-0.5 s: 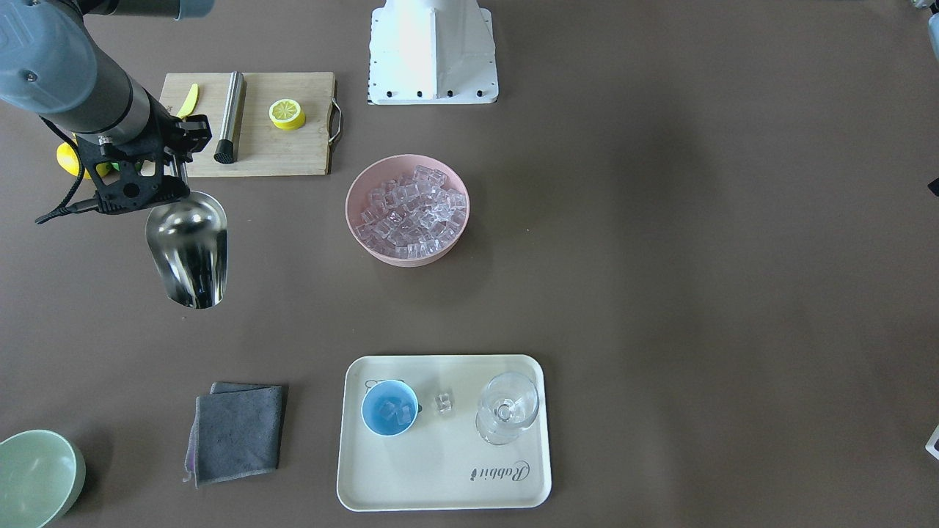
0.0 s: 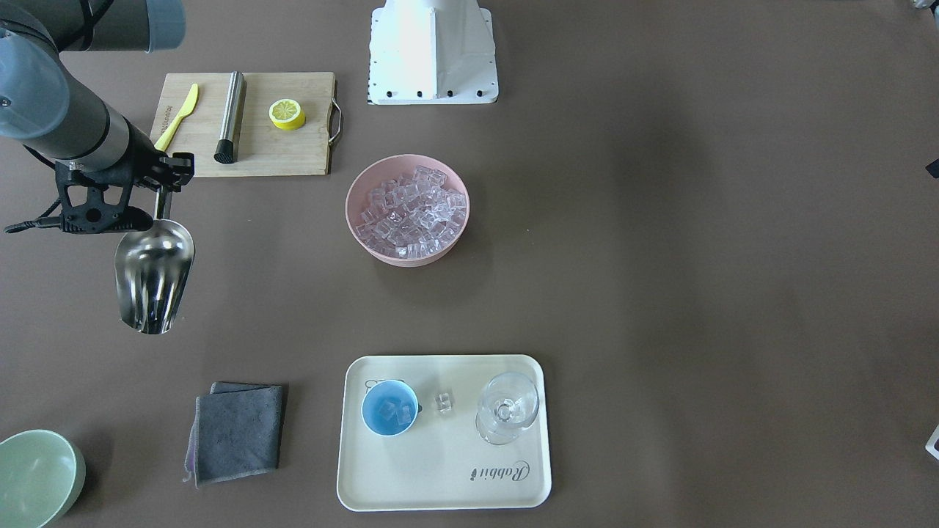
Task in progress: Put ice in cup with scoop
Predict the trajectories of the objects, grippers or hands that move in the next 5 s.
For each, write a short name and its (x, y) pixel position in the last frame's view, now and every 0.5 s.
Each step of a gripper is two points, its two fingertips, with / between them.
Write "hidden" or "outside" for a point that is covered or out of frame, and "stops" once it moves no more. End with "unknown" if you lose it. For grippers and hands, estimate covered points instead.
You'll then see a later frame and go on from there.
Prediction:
metal ice scoop: (155, 260) (173, 257) (190, 253) (200, 253) (205, 254) (211, 255) stops
robot's left gripper: outside/(921, 169) outside/(920, 166) outside/(929, 162) outside/(936, 153) outside outside outside outside outside outside outside
robot's right gripper: (178, 186)/(163, 186) (193, 189)/(180, 189) (211, 182)/(199, 182) (223, 192)/(211, 191) (229, 194)/(217, 193) (231, 193)/(219, 192) (237, 193)/(220, 193) (252, 191)/(202, 191) (255, 185)/(204, 185) (248, 185)/(196, 187) (219, 197)/(164, 202)

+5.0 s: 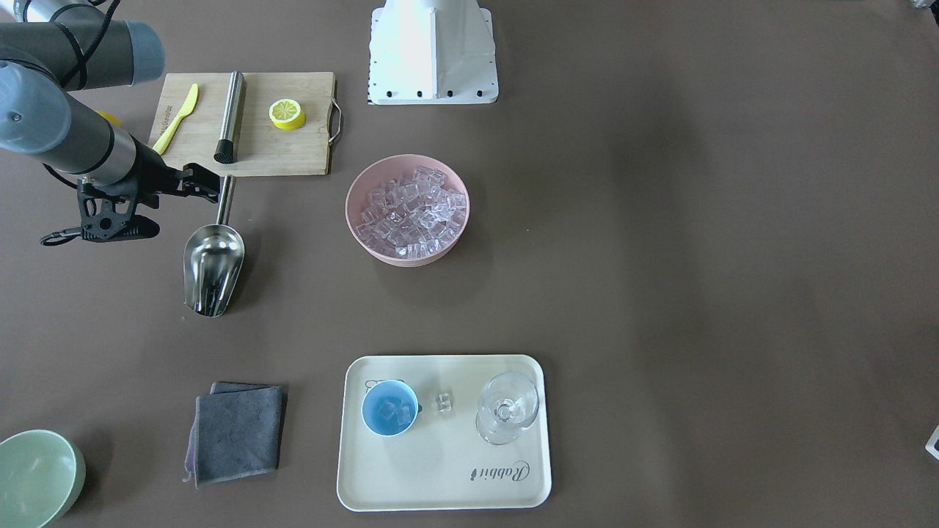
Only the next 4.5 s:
robot's right gripper: (216, 198)/(161, 203) (188, 207)/(131, 217) (154, 215)/(95, 222) (124, 229)/(62, 232) (100, 235)/(36, 238) (37, 250)/outside outside outside outside outside

